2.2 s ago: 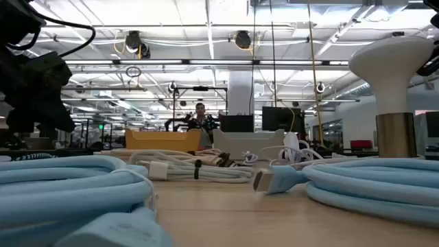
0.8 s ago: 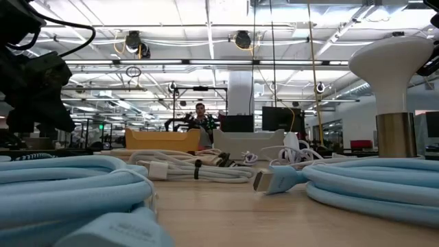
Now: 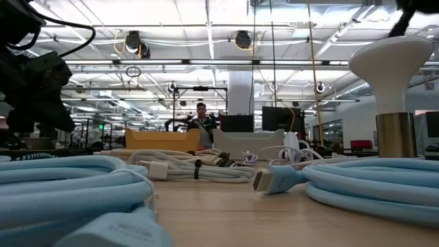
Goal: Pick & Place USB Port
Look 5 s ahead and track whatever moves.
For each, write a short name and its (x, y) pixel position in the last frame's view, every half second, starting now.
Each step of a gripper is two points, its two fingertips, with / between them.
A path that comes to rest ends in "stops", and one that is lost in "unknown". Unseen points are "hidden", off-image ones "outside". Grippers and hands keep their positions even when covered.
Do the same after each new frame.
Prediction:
beige coiled cable: (150, 156) (150, 156) (150, 156) (150, 156) (150, 156) (148, 155) (146, 155) (148, 124) (149, 93) (155, 70) (166, 104)
robot's left gripper: (73, 132)/(74, 130) (73, 132)/(74, 130) (125, 16)/(125, 12) outside (153, 64)/(153, 53) (163, 138)/(169, 147) (152, 153)/(158, 163) (152, 162)/(153, 163) (138, 97)/(139, 97) (149, 63)/(149, 63) (168, 97)/(168, 97)
robot's right gripper: outside outside outside (333, 3)/(333, 3) outside outside outside outside outside outside outside

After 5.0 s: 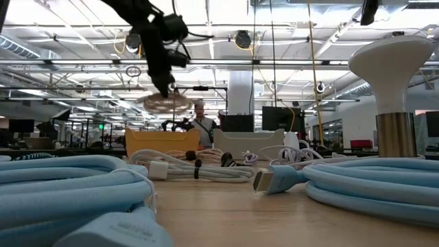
beige coiled cable: (166, 104) (158, 128) (164, 131) (170, 134) (175, 135) stops
robot's left gripper: (168, 97)/(168, 97) (165, 121)/(165, 121) (172, 119)/(172, 119) (176, 114)/(177, 119) (177, 112)/(178, 119) (194, 66)/(196, 66) (161, 64)/(161, 64) (169, 84)/(169, 84) (157, 121)/(157, 121) (153, 79)/(152, 76) (199, 54)/(196, 34)
robot's right gripper: outside outside outside outside outside outside (304, 12)/(304, 12) (263, 15)/(263, 16) (247, 8)/(249, 23) outside outside

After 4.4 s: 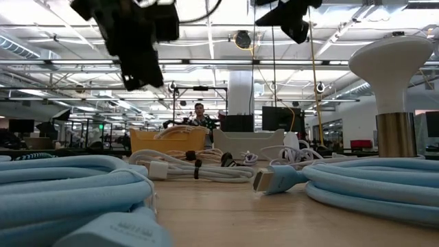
white cable with black strap: (190, 167) (190, 167) (190, 167) (190, 167) (189, 167) (186, 161) (198, 134) (210, 108) (224, 104) (240, 116) (248, 123)
robot's left gripper: (159, 84)/(158, 79) (186, 41)/(185, 24) (174, 140)/(158, 148) (186, 152)/(183, 155) (179, 162)/(170, 168) (177, 178)/(176, 179) (220, 100)/(221, 100) (217, 85)/(218, 85) (243, 96)/(243, 96) (243, 119)/(243, 119) (252, 120)/(252, 120)
robot's right gripper: outside/(257, 6) outside outside outside outside outside outside outside outside outside outside

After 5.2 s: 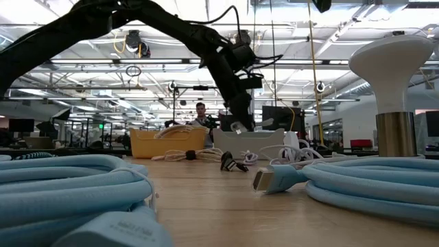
small lavender-white cable bundle: (250, 158) (250, 158) (250, 158) (250, 158) (250, 158) (248, 159) (241, 160) stops
robot's left gripper: (250, 126)/(251, 127) (244, 128)/(246, 131) (237, 82)/(240, 83) (190, 30)/(192, 26) (152, 45)/(153, 41) (160, 39)/(162, 33) (155, 32)/(157, 26) (155, 31)/(157, 25) (158, 32)/(160, 27) (155, 32)/(157, 26) (140, 28)/(144, 22)
robot's right gripper: outside outside outside (270, 87)/(274, 95) (256, 107)/(264, 117) (250, 140)/(258, 147) (245, 148)/(252, 152) (249, 151)/(250, 151) (226, 111)/(227, 114) outside outside

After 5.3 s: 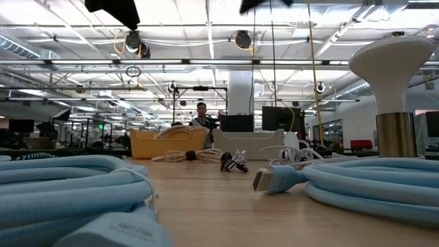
small lavender-white cable bundle: (239, 158) (239, 158) (239, 158) (239, 158) (239, 158) (239, 158) (239, 158) (243, 158) (247, 131) (250, 101) (252, 114)
robot's left gripper: (135, 29)/(137, 24) (131, 29)/(132, 26) (121, 18)/(122, 15) (105, 18)/(104, 15) (106, 17)/(105, 14) (103, 17)/(103, 14) (100, 17)/(100, 14) (97, 16)/(96, 11) (98, 16)/(97, 12) (101, 17)/(101, 14) (98, 21)/(98, 18)
robot's right gripper: (236, 20)/(236, 20) (241, 98)/(241, 98) (227, 126)/(231, 127) (224, 134)/(244, 138) (170, 103)/(185, 116) (234, 135)/(249, 137) (235, 147)/(253, 149) (241, 163)/(255, 165) (251, 151)/(253, 152) (265, 96)/(265, 96) (259, 110)/(259, 109)

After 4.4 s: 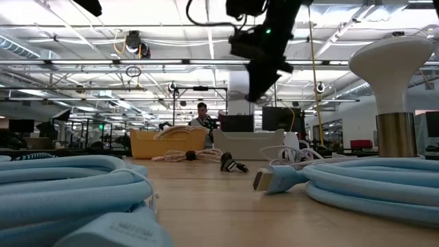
small lavender-white cable bundle: (250, 97) (251, 111) (253, 124) (253, 131) hidden hidden hidden hidden hidden hidden hidden
light blue coiled cable: (74, 203) (74, 203) (74, 203) (74, 203) (74, 203) (74, 203) (74, 203) (74, 203) (73, 202) (73, 202) (137, 69)
robot's left gripper: (100, 16)/(99, 12) (99, 21)/(99, 17) (95, 23)/(94, 19) (93, 24)/(92, 21) (94, 29)/(93, 26) (117, 35)/(118, 32) (142, 0)/outside (6, 98)/outside (90, 117)/(62, 98) (62, 191)/(24, 201) (136, 88)/(136, 86)
robot's right gripper: (256, 97)/(256, 98) (261, 105)/(261, 104) (262, 127)/(262, 127) (254, 128)/(255, 125) (256, 112)/(259, 102) (249, 37)/(261, 45) outside outside outside outside outside

